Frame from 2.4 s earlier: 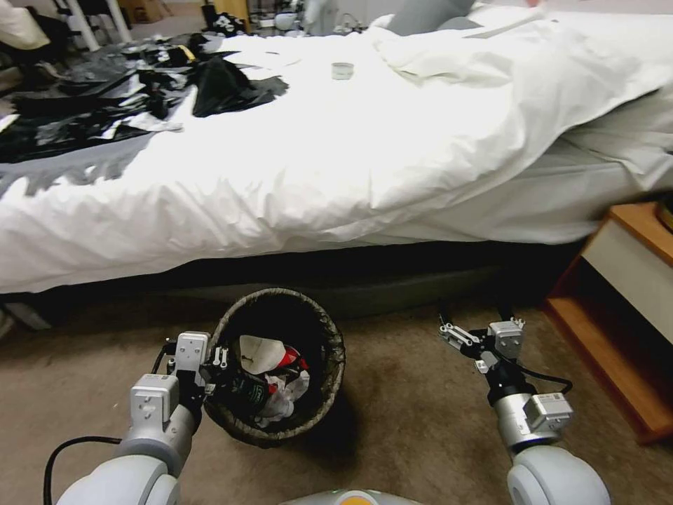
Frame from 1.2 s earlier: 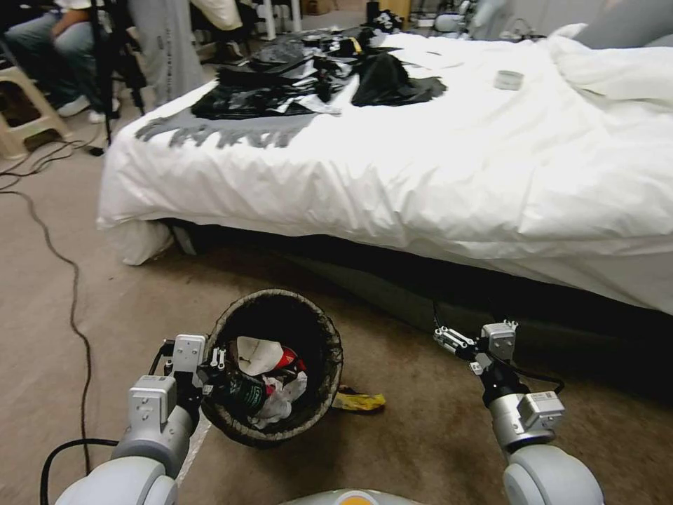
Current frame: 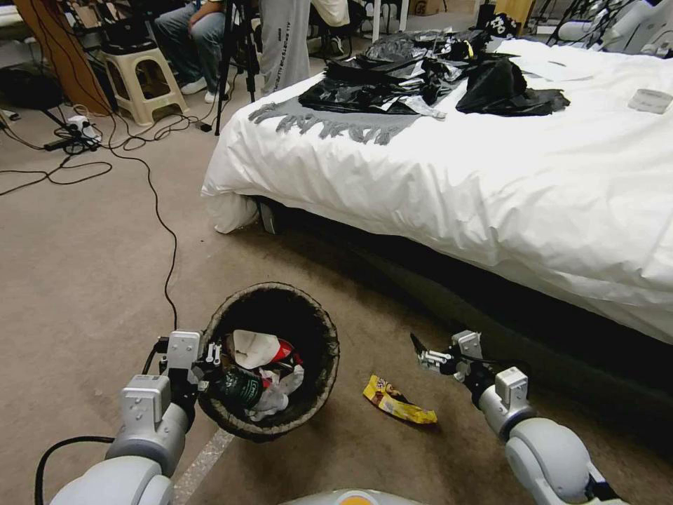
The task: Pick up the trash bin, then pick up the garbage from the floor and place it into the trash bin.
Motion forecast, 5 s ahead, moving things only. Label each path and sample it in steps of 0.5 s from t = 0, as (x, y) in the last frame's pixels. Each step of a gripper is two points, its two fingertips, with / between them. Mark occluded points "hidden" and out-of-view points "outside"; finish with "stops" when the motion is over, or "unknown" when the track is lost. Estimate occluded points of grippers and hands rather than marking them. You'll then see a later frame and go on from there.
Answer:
black-lined trash bin: (268, 362) (269, 361) (270, 360) (271, 359) (272, 358) (273, 357) (273, 357) (274, 358) (276, 358) (282, 357) (284, 358)
yellow snack wrapper: (400, 401) (400, 401) (400, 401) (399, 401) (398, 400) (397, 400) (400, 398) (404, 358) (382, 286) (318, 267) (283, 304)
robot's left gripper: (213, 325)/(216, 326) (215, 325)/(218, 325) (217, 324)/(219, 325) (217, 321)/(220, 321) (218, 320)/(221, 320) (218, 320)/(221, 320) (218, 319)/(221, 320) (218, 321)/(220, 321) (219, 320)/(222, 320) (226, 321)/(228, 321) (229, 320)/(232, 320)
robot's right gripper: (452, 321)/(413, 336) (438, 360)/(405, 375) (430, 393)/(400, 410) (411, 399)/(381, 417) (409, 389)/(380, 406) (401, 392)/(385, 402) (391, 397)/(391, 397) (400, 366)/(400, 366) (387, 264)/(387, 264) (323, 257)/(323, 257) (281, 310)/(281, 310)

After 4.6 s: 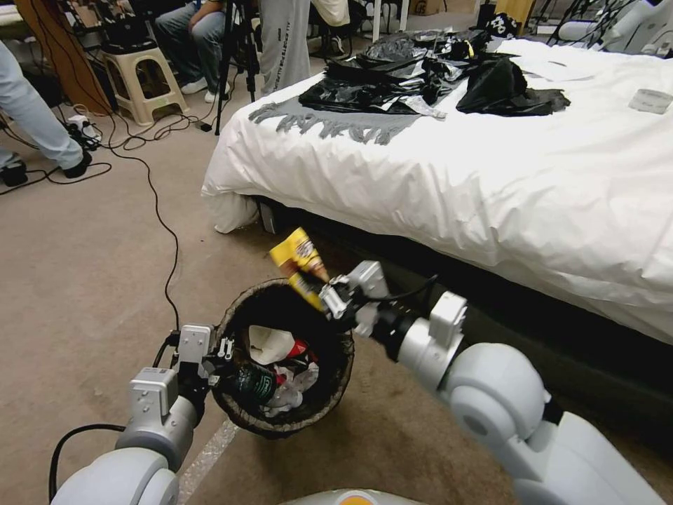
black-lined trash bin: (283, 358) (284, 358) (284, 358) (279, 359) (272, 359) (267, 363) (257, 360) (255, 359) (253, 358) stops
yellow snack wrapper: (302, 270) (279, 312) (283, 358) (277, 361) (269, 362) (264, 365) (256, 362) (254, 361) stops
robot's left gripper: (227, 320)/(230, 321) (229, 320)/(232, 321) (230, 321)/(233, 321) (227, 322)/(229, 322) (217, 323)/(219, 323) (211, 326)/(214, 327) (199, 326)/(202, 326) (194, 328)/(197, 328) stops
robot's right gripper: (304, 270)/(304, 270) (283, 311)/(278, 316) (295, 304)/(265, 330) (342, 266)/(294, 297) (509, 229)/(449, 243) (543, 287)/(480, 293) (528, 293)/(468, 298) (522, 293)/(463, 298) (514, 296)/(457, 301) (508, 296)/(452, 302) (501, 297)/(446, 302)

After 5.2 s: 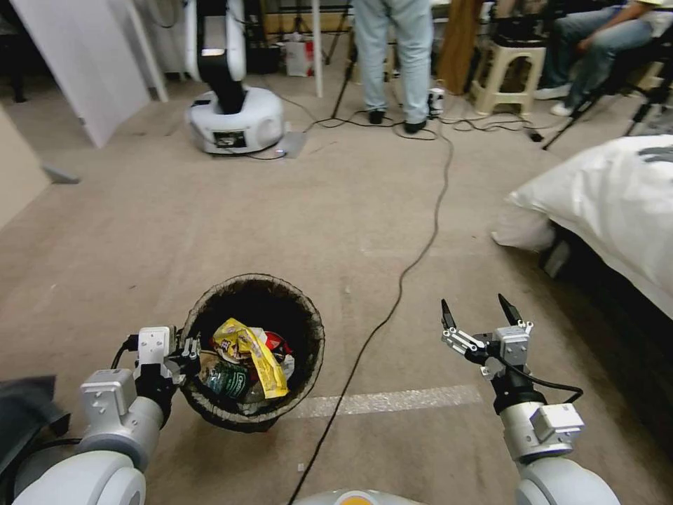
black-lined trash bin: (252, 352) (252, 357) (252, 361) (251, 365) (252, 376) (252, 386) (240, 392) (225, 397) (213, 401) stops
yellow snack wrapper: (251, 357) (251, 361) (251, 364) (250, 368) (253, 376) (256, 384) (247, 393) (235, 402) (225, 410) stops
robot's left gripper: (193, 322)/(196, 322) (191, 318)/(194, 318) (197, 335)/(200, 334) (191, 345)/(193, 345) (192, 358)/(195, 357) (196, 364)/(199, 363) (193, 369)/(202, 366) (173, 371)/(211, 358) (152, 363)/(208, 347) (121, 317)/(184, 305) (78, 323)/(155, 320)
robot's right gripper: (500, 296)/(445, 302) (503, 296)/(447, 300) (504, 296)/(449, 300) (505, 298)/(450, 301) (504, 299)/(449, 302) (501, 299)/(446, 302) (500, 300)/(445, 303) (498, 299)/(443, 302) (498, 298)/(443, 301) (502, 298)/(447, 301) (518, 309)/(460, 309)

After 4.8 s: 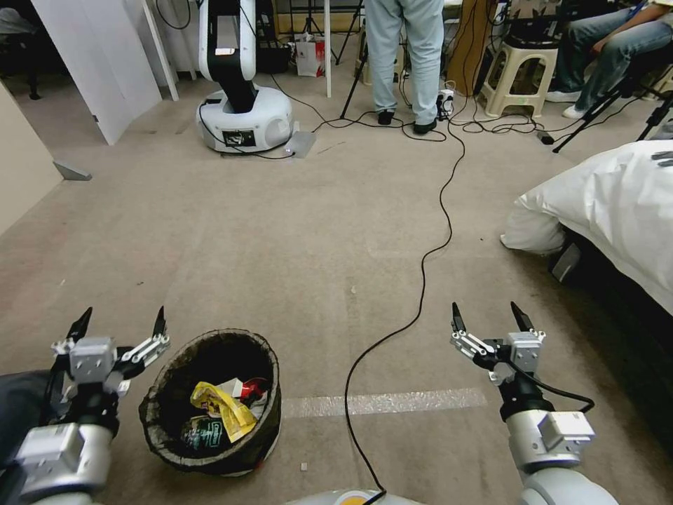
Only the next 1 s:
robot's left gripper: (89, 310)/(162, 307) (93, 339)/(168, 334) (112, 352)/(184, 343)
robot's right gripper: (512, 304)/(455, 305) (526, 317)/(466, 316) (525, 322)/(464, 322)

